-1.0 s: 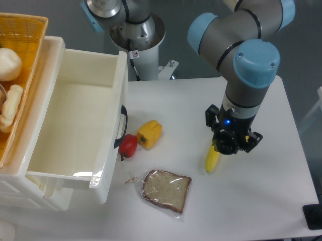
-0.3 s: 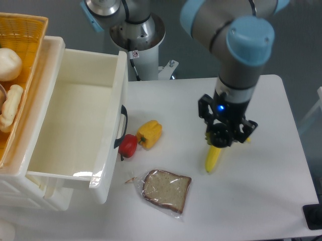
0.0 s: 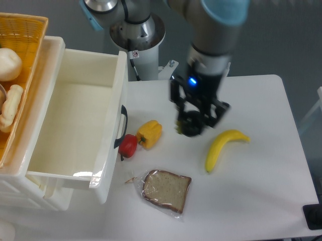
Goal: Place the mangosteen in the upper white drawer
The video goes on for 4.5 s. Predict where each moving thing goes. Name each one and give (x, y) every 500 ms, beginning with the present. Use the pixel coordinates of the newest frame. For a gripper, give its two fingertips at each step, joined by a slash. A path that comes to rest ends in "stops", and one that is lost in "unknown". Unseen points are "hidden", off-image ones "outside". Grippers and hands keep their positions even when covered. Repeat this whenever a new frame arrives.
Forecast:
dark round mangosteen: (190, 124) (123, 99) (83, 109) (73, 121) (76, 125) (96, 134) (98, 115) (105, 109) stops
gripper: (189, 129)/(189, 129) (118, 99)/(117, 98) (85, 110)/(84, 108) (75, 122)/(74, 119) (77, 127)/(72, 111) (80, 130)/(72, 103) (95, 113)/(79, 89) (176, 116)/(148, 98) (212, 133)/(187, 115) (229, 148)/(205, 131)

